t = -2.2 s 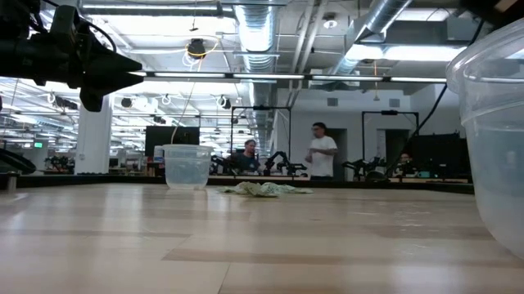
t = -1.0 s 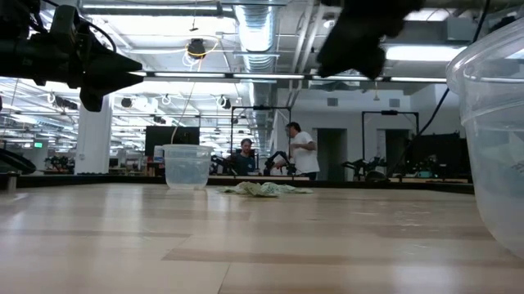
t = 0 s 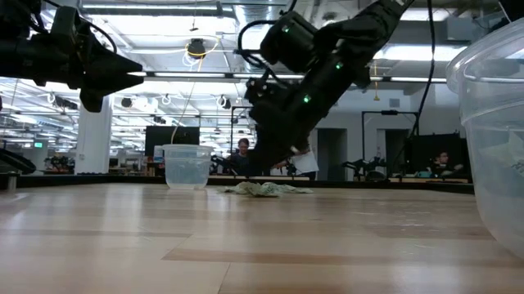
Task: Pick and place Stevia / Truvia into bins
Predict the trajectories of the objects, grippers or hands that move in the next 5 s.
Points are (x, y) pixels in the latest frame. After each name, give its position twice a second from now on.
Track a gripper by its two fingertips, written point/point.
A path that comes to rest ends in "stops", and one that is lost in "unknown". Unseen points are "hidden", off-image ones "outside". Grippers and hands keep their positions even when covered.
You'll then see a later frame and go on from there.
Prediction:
robot's right gripper: (245, 175)/(249, 174) (250, 178)/(253, 177) (253, 194)/(256, 192) (253, 195)/(253, 195) (242, 158)/(242, 158) (288, 18)/(288, 18) outside outside outside outside outside

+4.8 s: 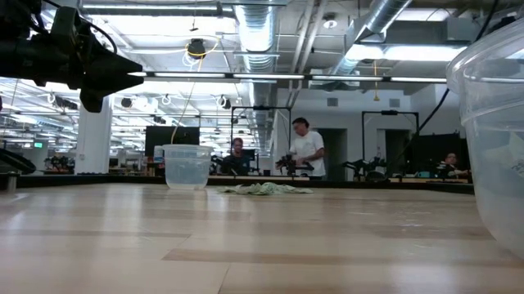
robot's left gripper: (143, 80)/(143, 71) (143, 80)/(143, 71) (143, 80)/(143, 71) (143, 80)/(143, 71) (143, 81)/(143, 71) (143, 81)/(143, 71) (143, 81)/(143, 71) (143, 81)/(143, 71) (143, 81)/(143, 71) (143, 82)/(142, 68) (157, 29)/(153, 17)
robot's right gripper: outside outside outside/(420, 3) (466, 9)/(450, 19) (497, 46)/(474, 56) (493, 40)/(471, 51) stops

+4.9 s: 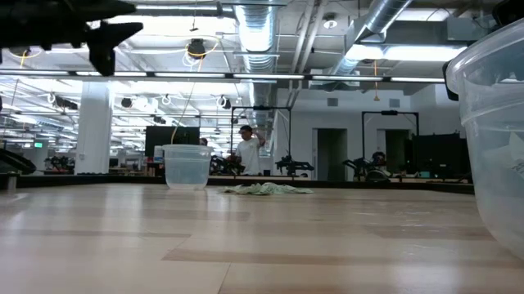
green and white sweetener packet: (231, 189) (231, 189) (231, 189) (231, 189) (231, 189) (231, 189) (231, 189) (231, 189) (233, 188) (236, 186) (218, 158)
robot's left gripper: (146, 25)/(141, 11) (208, 90)/(209, 84) (236, 127)/(241, 123) (221, 166)/(228, 165) (224, 160)/(232, 160) (227, 179)/(236, 181) (236, 174)/(245, 178) (224, 181)/(233, 186) (224, 189)/(233, 192) (225, 193)/(225, 193) (234, 177)/(234, 177)

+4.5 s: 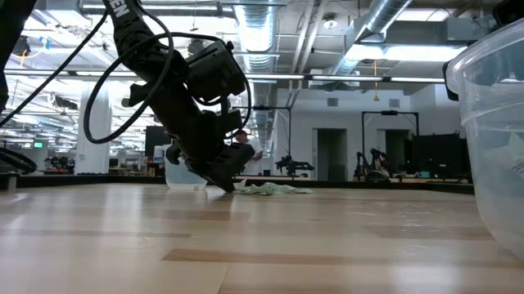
green and white sweetener packet: (236, 186) (218, 158) (200, 129) (185, 113) (184, 149) (183, 185) stops
green and white sweetener packet: (255, 188) (255, 188) (255, 188) (255, 188) (255, 188) (255, 188) (255, 188) (255, 188) (256, 186) (261, 183) (273, 136)
robot's left gripper: (225, 193)/(225, 193) (234, 177)/(234, 177) (226, 82)/(226, 82) (186, 109)/(186, 109) (185, 117)/(188, 118) (248, 87)/(251, 83) (260, 143)/(261, 141) (250, 178)/(251, 179) (248, 186)/(248, 188) (251, 196)/(251, 196) (270, 141)/(270, 141)

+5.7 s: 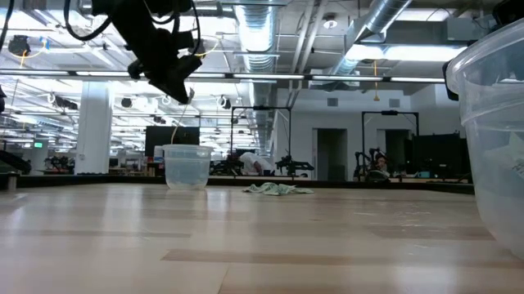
green and white sweetener packet: (189, 97) (193, 176) (194, 180) stops
robot's left gripper: (187, 102)/(187, 102) (193, 111)/(196, 112) (237, 89)/(243, 85) (253, 140)/(260, 139) (252, 177)/(258, 178) (251, 180)/(258, 181) (251, 182)/(258, 182) (250, 184)/(257, 184) (249, 191)/(250, 190) (253, 192)/(253, 192) (257, 187)/(257, 187)

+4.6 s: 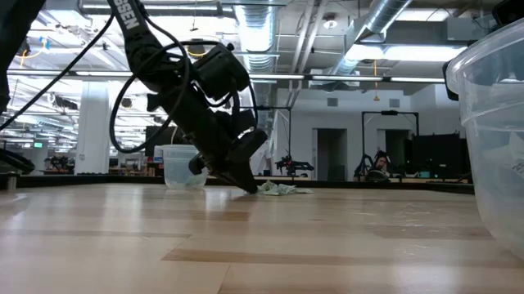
robot's left gripper: (254, 192)/(254, 192) (261, 173)/(261, 173) (261, 164)/(262, 164) (253, 177)/(259, 178) (251, 190)/(257, 191) (253, 196)/(258, 197) (255, 195)/(255, 195) (254, 189)/(254, 189) (260, 144)/(260, 144) (252, 155)/(254, 155) (251, 164)/(256, 162)

